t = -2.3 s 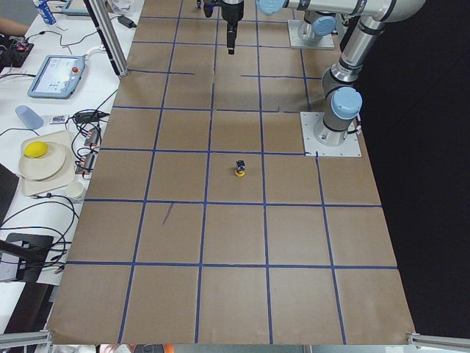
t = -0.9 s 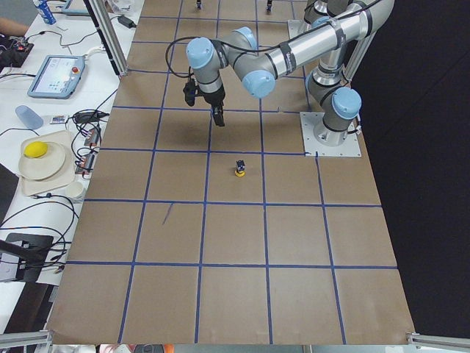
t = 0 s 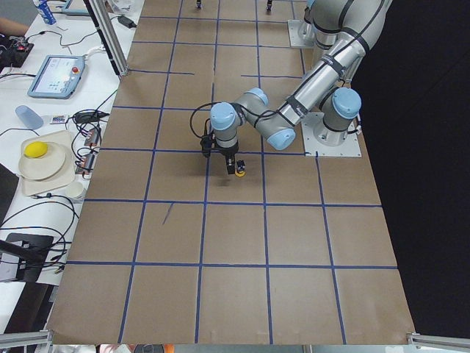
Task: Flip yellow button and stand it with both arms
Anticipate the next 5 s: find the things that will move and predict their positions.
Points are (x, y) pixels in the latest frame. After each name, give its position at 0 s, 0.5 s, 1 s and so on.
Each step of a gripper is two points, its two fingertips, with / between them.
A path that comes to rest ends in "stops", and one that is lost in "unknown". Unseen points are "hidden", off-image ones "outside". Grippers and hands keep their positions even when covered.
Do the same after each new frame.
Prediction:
yellow push button with black body: (240, 168) (240, 168) (241, 164) (243, 148) (243, 117) (243, 89) hidden hidden hidden hidden hidden
robot's left gripper: (233, 173)/(231, 155) (238, 176)/(236, 160) (239, 172)/(238, 164) (238, 162)/(237, 153) (245, 115)/(244, 106) (241, 64)/(241, 54) (239, 27)/(239, 17) (240, 6)/outside outside outside outside

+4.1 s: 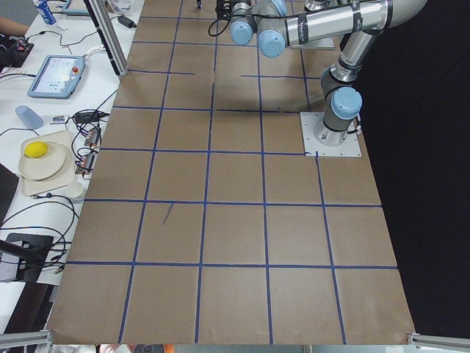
robot's left gripper: outside outside outside outside outside outside outside outside outside outside (237, 9)/outside

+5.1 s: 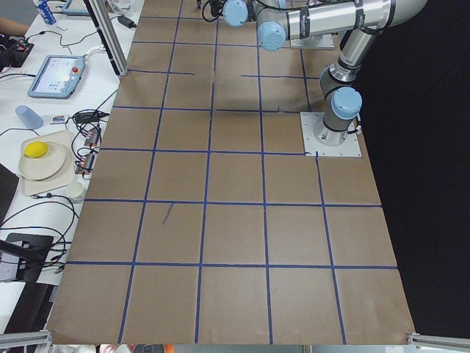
robot's left gripper: (237, 13)/outside (232, 44)/(234, 22) (227, 58)/(227, 39) (225, 55)/(226, 40) stops
robot's right gripper: outside outside (238, 4)/(234, 3) (237, 4)/(232, 3) (240, 0)/outside outside (239, 2)/(235, 3) (239, 3)/(234, 5) outside outside outside

